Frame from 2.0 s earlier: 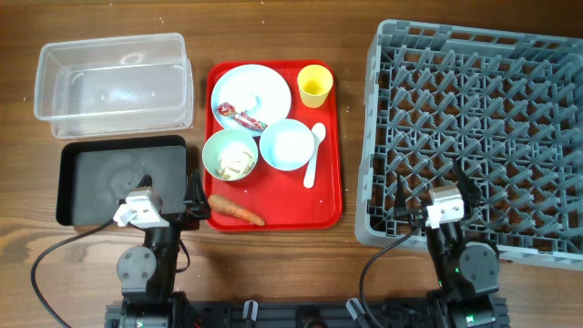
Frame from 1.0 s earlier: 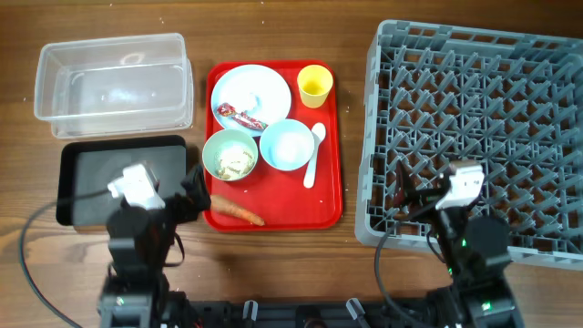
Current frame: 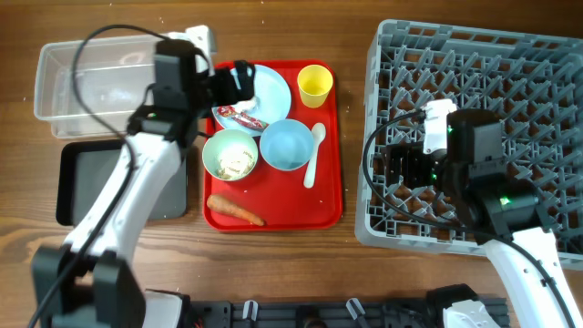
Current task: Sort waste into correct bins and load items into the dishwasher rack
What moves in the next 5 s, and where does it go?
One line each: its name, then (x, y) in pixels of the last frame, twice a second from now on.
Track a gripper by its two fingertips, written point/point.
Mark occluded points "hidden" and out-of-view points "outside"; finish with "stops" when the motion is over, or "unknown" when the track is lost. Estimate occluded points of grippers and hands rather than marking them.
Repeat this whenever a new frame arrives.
crumpled white napkin: (244, 99) hidden hidden hidden hidden hidden (168, 76) hidden (168, 76) stops
red candy wrapper: (241, 117) (241, 117) (241, 117) (241, 117) (241, 117) (241, 117) (248, 116) (240, 92) (189, 88) (167, 97) (166, 95)
robot's left gripper: (212, 72)/(254, 67) (238, 97)/(270, 98) (253, 101)/(253, 101) (188, 56)/(191, 55) (180, 89)/(204, 83) (212, 114)/(239, 110) (219, 113)/(245, 110) (232, 105)/(232, 105) (129, 62)/(140, 58) (172, 79)/(197, 73) (263, 135)/(288, 140)

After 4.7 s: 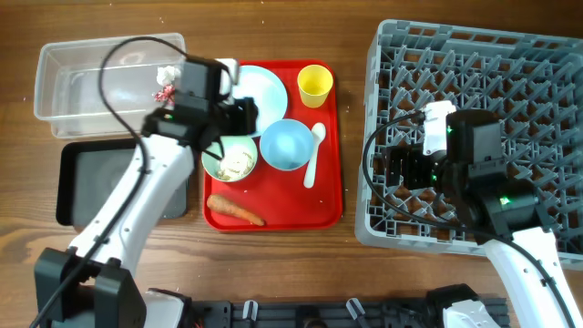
yellow cup: (314, 86) (314, 86) (314, 86) (309, 78) (296, 59) (325, 93) (335, 95) (335, 96) (339, 97) (350, 100) (455, 139)
robot's left gripper: (230, 111)/(256, 111) (267, 124)/(293, 130) (292, 59)/(321, 62) (299, 86)/(300, 86) (283, 63)/(283, 63) (312, 98)/(312, 98) (325, 104)/(325, 104) (326, 105)/(326, 105) (326, 105)/(326, 105) (305, 114)/(320, 103) (195, 103)/(221, 89)
robot's right gripper: (384, 153)/(432, 146) (384, 153)/(432, 146) (384, 154)/(432, 147) (384, 154)/(432, 147) (387, 127)/(435, 130) (330, 123)/(360, 101) (334, 120)/(366, 98) (326, 131)/(350, 97) (329, 118)/(347, 92) (336, 120)/(356, 99) (465, 127)/(496, 137)

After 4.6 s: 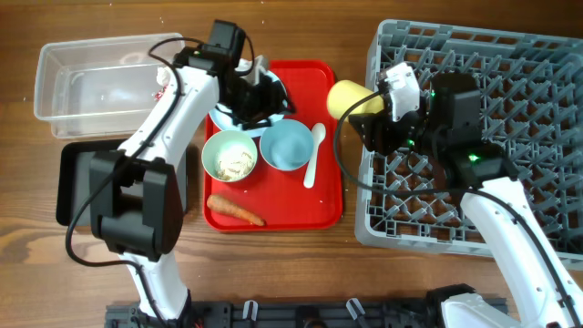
yellow cup: (353, 100) (491, 153) (527, 190) (528, 196) (530, 195) (531, 195) (531, 195) (531, 195) (531, 195) hidden (531, 195)
light blue bowl: (287, 145) (287, 145) (287, 145) (287, 145) (287, 145) (293, 142) hidden hidden (547, 92) (543, 90) (526, 87)
robot's left gripper: (276, 122)/(298, 112) (194, 107)/(220, 93) (194, 109)/(220, 95) (200, 113)/(227, 100) (168, 134)/(197, 122) (154, 136)/(184, 122) stops
robot's right gripper: (351, 118)/(376, 104) (509, 135)/(539, 152) (522, 177)/(547, 201) (488, 123)/(517, 142) (304, 133)/(335, 123) (308, 144)/(313, 143) (450, 55)/(450, 55) outside (512, 93)/(534, 91) (537, 69)/(559, 78) (513, 78)/(527, 84)

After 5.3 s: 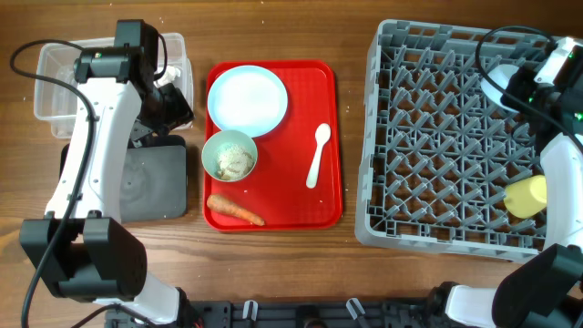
white spoon: (318, 155) (318, 155) (315, 165) (312, 175) (310, 183) (310, 183) (310, 183) (310, 183) (312, 183) (332, 173) (365, 155)
robot's right gripper: (512, 78)/(532, 85) (390, 105)/(414, 105) (312, 139)/(341, 131) (298, 127)/(322, 121) (304, 154)/(330, 147) (300, 171)/(328, 170) (295, 143)/(330, 142) (297, 162)/(329, 159) (306, 164)/(323, 162) (308, 162)/(321, 161) (393, 114)/(409, 116)

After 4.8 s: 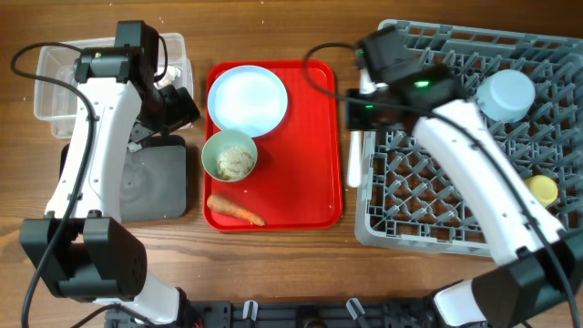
white spoon: (355, 150) (380, 162) (378, 176) (376, 190) stops
green bowl: (230, 156) (230, 156) (230, 156) (230, 156) (233, 156) (202, 148) (167, 142) (139, 145) (139, 150) (137, 149) (161, 144)
rice and food scraps: (234, 162) (234, 162) (234, 162) (234, 162) (237, 163) (204, 154) (166, 148) (133, 162) (141, 186) stops
robot's left gripper: (151, 142)/(192, 122) (151, 143)/(192, 122) (165, 140)/(205, 121) (251, 149)/(289, 147) (259, 155)/(279, 154) (262, 154)/(262, 154) (191, 128)/(191, 128) (142, 136)/(142, 136) (131, 136)/(130, 135) stops
robot's right gripper: (348, 115)/(363, 116) (383, 128)/(401, 131) (371, 115)/(413, 110) (380, 120)/(420, 115) (388, 120)/(428, 118) (388, 121)/(428, 119) (388, 121)/(428, 119) (390, 124)/(430, 122) (390, 127)/(430, 125) stops

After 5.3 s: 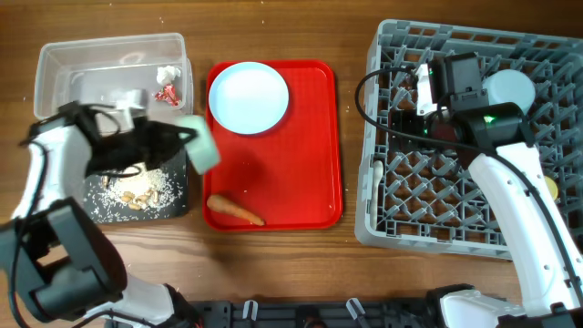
green bowl: (198, 144) (284, 156) (300, 160) (331, 107) (449, 66) hidden hidden hidden (440, 83) (440, 83) hidden
light blue plate: (249, 97) (249, 97) (249, 97) (249, 97) (249, 97) (249, 97) (249, 97) (249, 97) (249, 103) (256, 126) (270, 157)
robot's left gripper: (196, 133)/(196, 133) (296, 158)/(317, 159) (170, 159)/(196, 138) (169, 159)/(196, 138) (169, 159)/(196, 138) (169, 159)/(196, 138) (168, 159)/(196, 138) (183, 127)/(216, 114) (257, 118)/(288, 124) (304, 165)/(328, 172) (188, 141)/(218, 133)
robot's right gripper: (391, 131)/(430, 128) (388, 129)/(431, 127) (310, 134)/(338, 126) (322, 140)/(323, 140) (552, 41)/(552, 41) (478, 78)/(481, 78) (423, 70)/(459, 72) (314, 95)/(346, 90) (390, 117)/(429, 122) (393, 114)/(432, 120) (332, 113)/(365, 110)

